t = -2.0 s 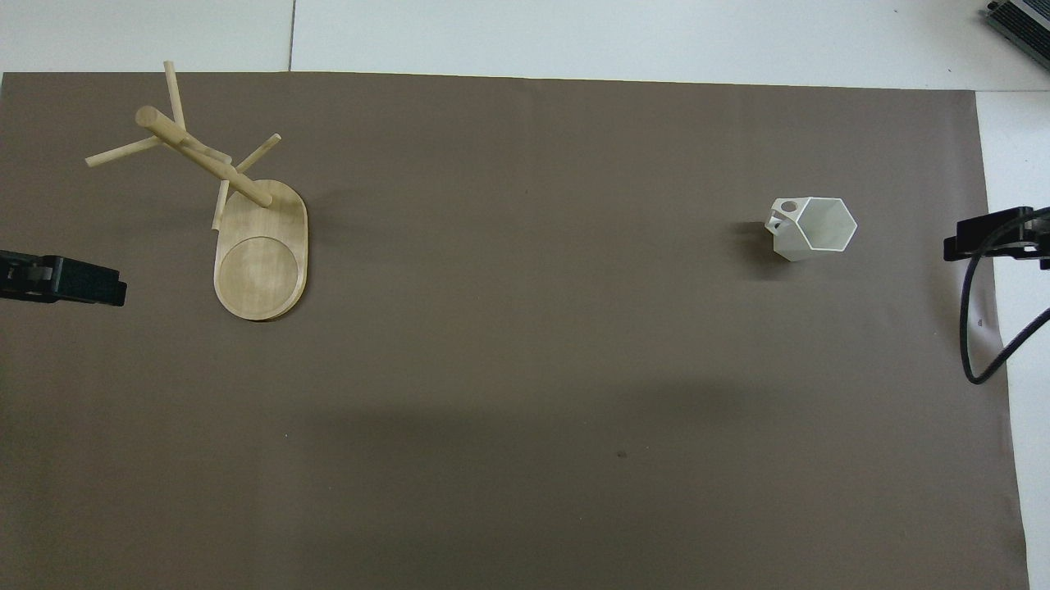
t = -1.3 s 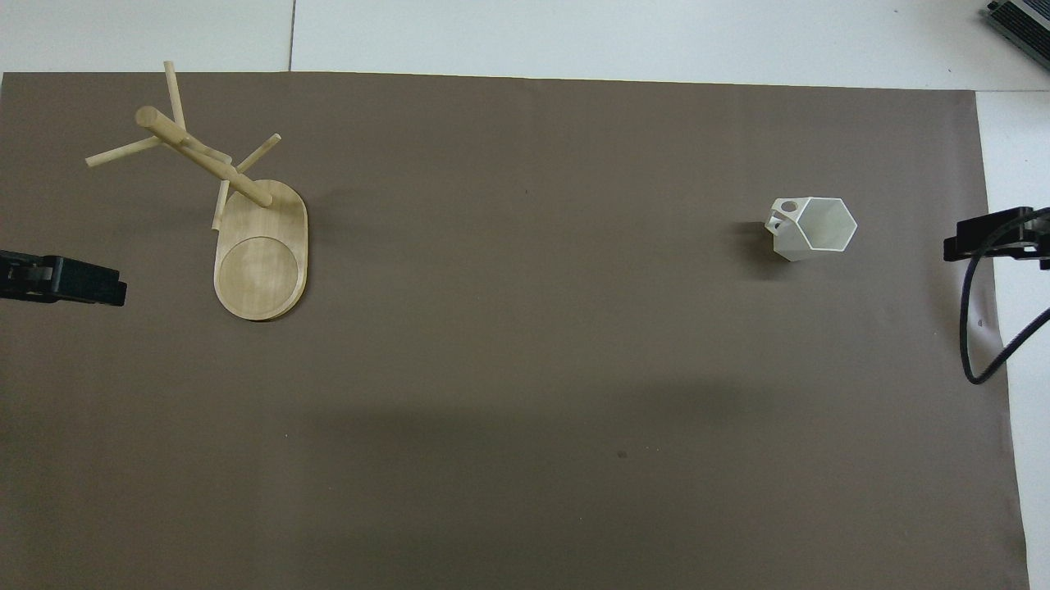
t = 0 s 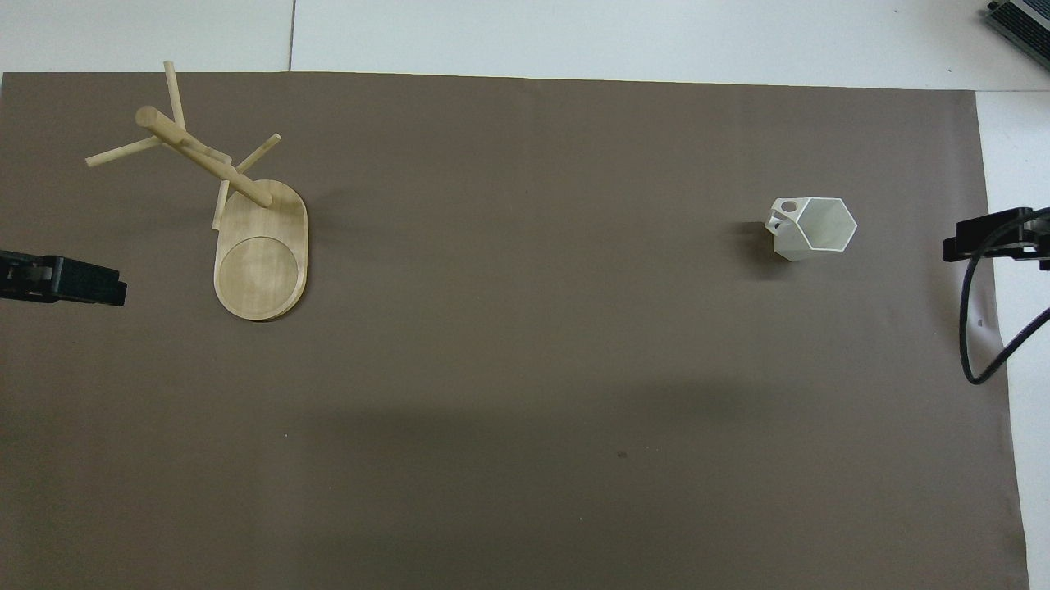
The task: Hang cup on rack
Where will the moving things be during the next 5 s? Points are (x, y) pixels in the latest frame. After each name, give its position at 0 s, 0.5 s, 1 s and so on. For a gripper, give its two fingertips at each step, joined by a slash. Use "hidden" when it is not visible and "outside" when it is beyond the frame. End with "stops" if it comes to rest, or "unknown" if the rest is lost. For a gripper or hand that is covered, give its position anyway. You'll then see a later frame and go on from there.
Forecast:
robot's right gripper: (1041, 259)/(951, 251) (1040, 260)/(950, 251) (1014, 248)/(930, 235) (964, 255)/(893, 230) (917, 246)/(858, 217) (896, 253)/(841, 222) (879, 265)/(829, 236) (875, 259)/(831, 231) (863, 262)/(821, 235) (858, 260)/(823, 237) (846, 253)/(832, 244)

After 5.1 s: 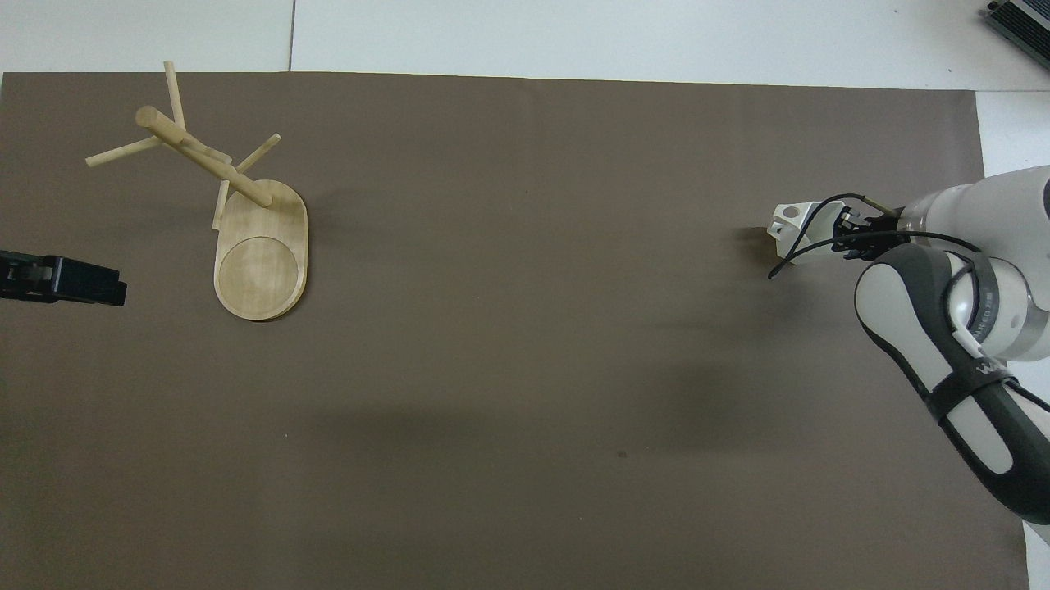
white faceted cup: (810, 233) (814, 231) (798, 223) (734, 211) (652, 194) (578, 178) (504, 185) (429, 209) (369, 222) (348, 231) (348, 231)
robot's left gripper: (107, 293)/(7, 288) (107, 293)/(7, 288) (107, 293)/(7, 288) (108, 318)/(8, 316) (100, 327)/outside (145, 315)/(77, 383) (190, 324)/(163, 414) (219, 276)/(224, 371) (282, 246)/(296, 335) (268, 220)/(288, 308) (264, 182)/(288, 271)
robot's right gripper: (844, 251)/(833, 245) (841, 245)/(839, 244) (837, 237)/(835, 235) (766, 229)/(764, 228) (691, 205)/(689, 204) (610, 198)/(608, 196) (541, 201)/(540, 199) (474, 229)/(472, 228) (402, 240)/(399, 239) (396, 245)/(393, 244) (395, 246)/(393, 245)

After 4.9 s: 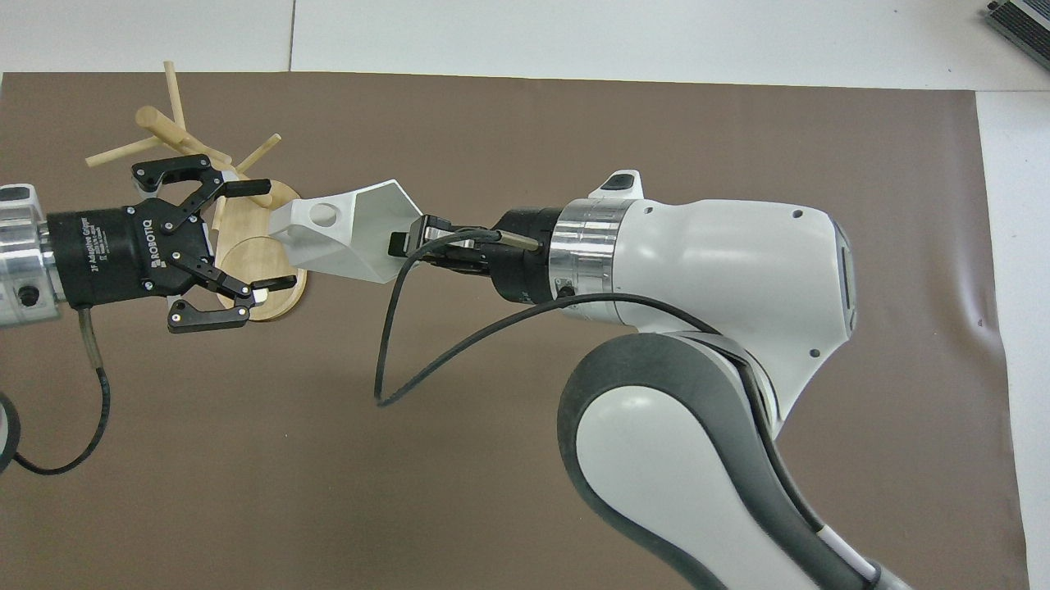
white faceted cup: (348, 231) (348, 231) (348, 231) (348, 231) (348, 233) (345, 246) (328, 254) (305, 237) (286, 209) (272, 189) (265, 182)
robot's left gripper: (262, 186)/(286, 275) (318, 190)/(338, 280) (329, 202)/(344, 274) (329, 203)/(344, 274) (332, 205)/(346, 275) (323, 219)/(335, 286) (300, 249)/(317, 306) (275, 240)/(305, 285) (254, 218)/(292, 254) (241, 204)/(283, 231) (237, 200)/(280, 225)
robot's right gripper: (395, 245)/(393, 245) (395, 246)/(393, 245) (397, 244)/(395, 244) (398, 245)/(394, 244) (425, 254)/(374, 235) (437, 256)/(372, 231) (478, 229)/(418, 201) (571, 194)/(512, 172) (682, 198)/(615, 191) (769, 205)/(696, 204) (871, 218)/(789, 214)

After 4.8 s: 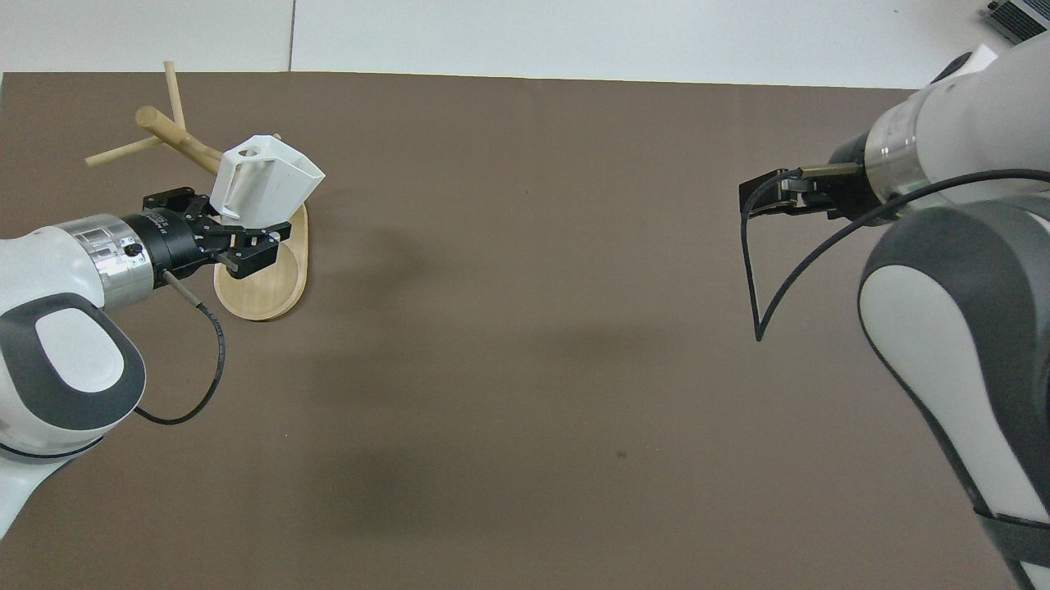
white faceted cup: (266, 182) (264, 182) (256, 175) (245, 170) (234, 166) stops
robot's left gripper: (236, 200)/(279, 225) (236, 201)/(280, 224) (228, 198)/(273, 217) (221, 196)/(266, 211) (212, 195)/(257, 205) (207, 195)/(255, 205) (153, 193)/(211, 206) (86, 181)/(149, 207) (25, 180)/(88, 228) outside/(37, 251) (0, 165)/(4, 255)
robot's right gripper: (829, 209)/(749, 209) (921, 223)/(839, 213) (978, 226)/(895, 213) (1019, 228)/(935, 216) (1009, 238)/(928, 225) (1027, 233)/(942, 220) (1035, 234)/(949, 221) outside/(967, 216) outside/(974, 217) outside/(973, 234) outside/(976, 242)

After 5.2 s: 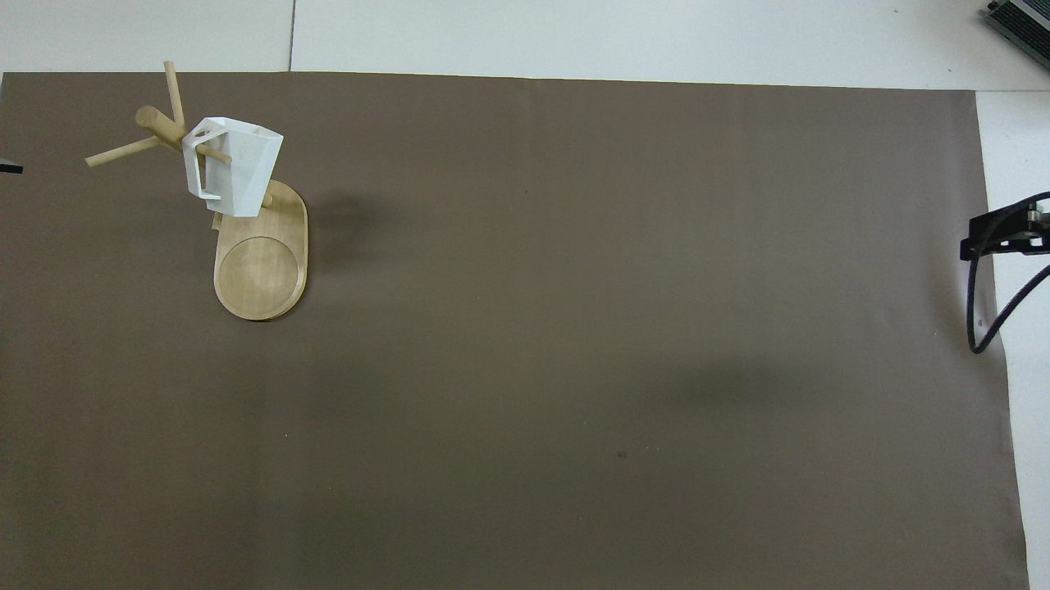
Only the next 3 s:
robot's left gripper: outside outside (57, 236)/outside (96, 265)/outside (104, 276)/(5, 275) (82, 275)/outside (82, 273)/outside
robot's right gripper: outside/(967, 252) outside/(963, 273) stops

